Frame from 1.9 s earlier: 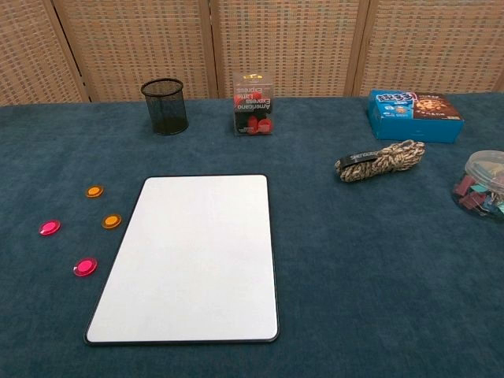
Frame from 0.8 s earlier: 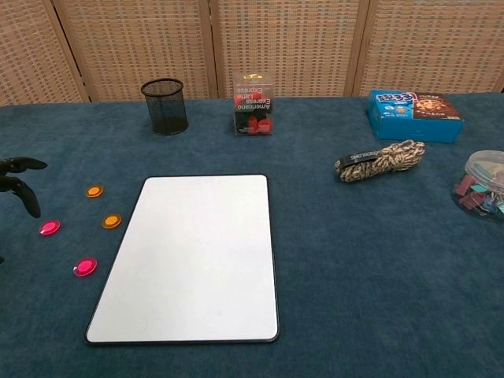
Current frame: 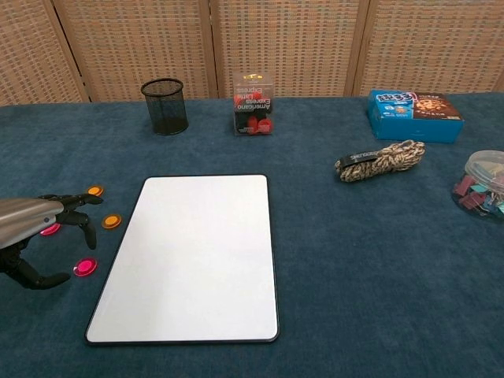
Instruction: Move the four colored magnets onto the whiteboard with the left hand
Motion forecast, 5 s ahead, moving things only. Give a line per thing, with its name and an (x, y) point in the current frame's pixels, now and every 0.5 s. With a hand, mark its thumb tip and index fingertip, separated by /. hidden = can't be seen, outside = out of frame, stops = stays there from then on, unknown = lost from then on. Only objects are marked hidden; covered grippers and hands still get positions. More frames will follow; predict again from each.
pink round magnet: (85, 267) (85, 267) (83, 253) (142, 268) stops
orange round magnet: (112, 221) (112, 221) (112, 221) (112, 221) (112, 221) (112, 221) (112, 221) (110, 221) (150, 225) stops
left robot hand: (69, 276)/(93, 248) (83, 282)/(104, 254) (82, 266)/(94, 247) (129, 276)/(168, 220) (100, 230)/(121, 202) (99, 226)/(117, 202) (103, 235)/(117, 214) (105, 230)/(113, 213) (130, 216)/(148, 187) (93, 190)/(110, 163) (78, 202)/(91, 182)

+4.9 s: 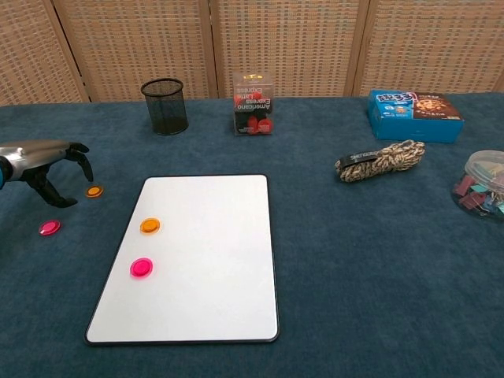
orange round magnet: (94, 191) (92, 194) (105, 191) (154, 196) (183, 220) (185, 228) stops
pink round magnet: (50, 228) (50, 228) (50, 228) (50, 228) (50, 228) (50, 228) (50, 228) (50, 228) (48, 229) (56, 228) (108, 230)
left robot hand: (76, 202)/(91, 181) (83, 203)/(92, 186) (102, 199)/(107, 184) (150, 205)/(156, 189) (148, 214)/(164, 175) (76, 222)/(97, 183) (27, 232)/(46, 205) (35, 235)/(52, 214) (40, 238)/(53, 221) (51, 237)/(60, 219) (103, 240)/(112, 221)

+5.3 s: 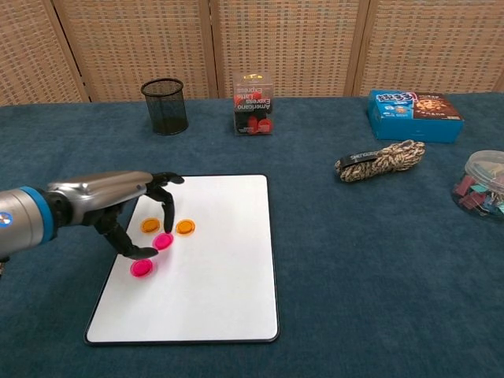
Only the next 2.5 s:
pink round magnet: (163, 241) (184, 258) (184, 267) stops
left robot hand: (157, 252)/(168, 232) (179, 269)/(189, 249) (178, 278)/(188, 258) (178, 278)/(189, 255) (164, 262)/(191, 217) (107, 207)/(150, 108)

